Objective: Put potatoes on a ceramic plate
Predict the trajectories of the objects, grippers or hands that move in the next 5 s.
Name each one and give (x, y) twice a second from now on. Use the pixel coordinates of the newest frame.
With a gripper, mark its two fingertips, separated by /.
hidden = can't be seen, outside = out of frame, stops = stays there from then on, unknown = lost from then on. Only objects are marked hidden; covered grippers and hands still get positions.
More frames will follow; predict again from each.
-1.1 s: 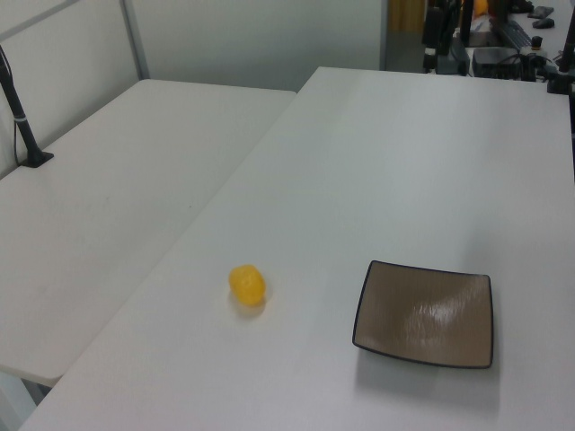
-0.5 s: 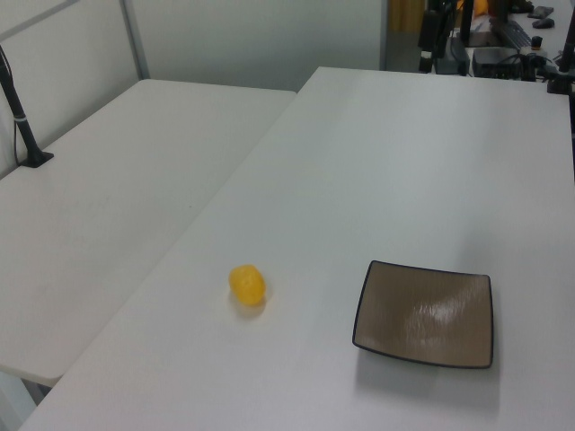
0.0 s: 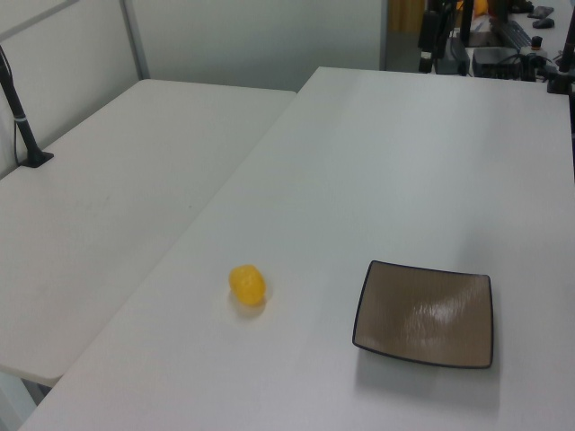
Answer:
yellow potato: (247, 285) (247, 285) (247, 285) (247, 285) (247, 285) (247, 285) (247, 285) (248, 285) (246, 281) (244, 248) (273, 172)
gripper: (438, 60)/(426, 72) (425, 70)/(415, 83) (386, 91)/(366, 104) (329, 149)/(294, 156) (286, 205)/(249, 213) (265, 241)/(231, 254) (262, 262)/(233, 282) (262, 271)/(233, 290) (255, 279)/(236, 292) (245, 251)/(226, 262) (272, 167)/(251, 174)

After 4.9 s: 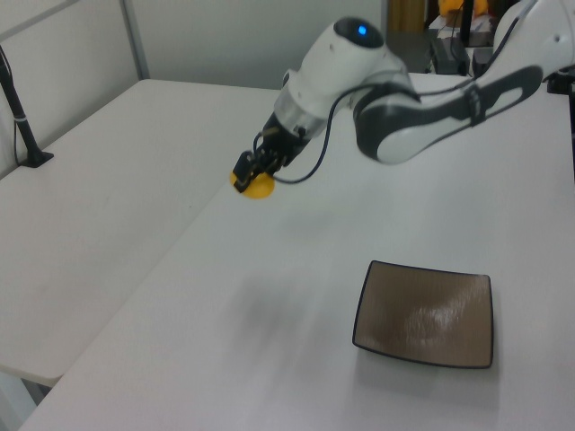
yellow potato: (252, 182) (341, 139) (414, 149) (459, 215) (445, 271) (431, 298) (431, 314) stops
gripper: (261, 182)/(239, 190) (345, 133)/(330, 143) (420, 141)/(416, 152) (458, 210)/(461, 225) (447, 264)/(447, 283) (430, 295)/(428, 316) (430, 263)/(424, 293) (442, 128)/(424, 149) (451, 67)/(432, 81) (431, 75)/(424, 92) (428, 82)/(422, 99)

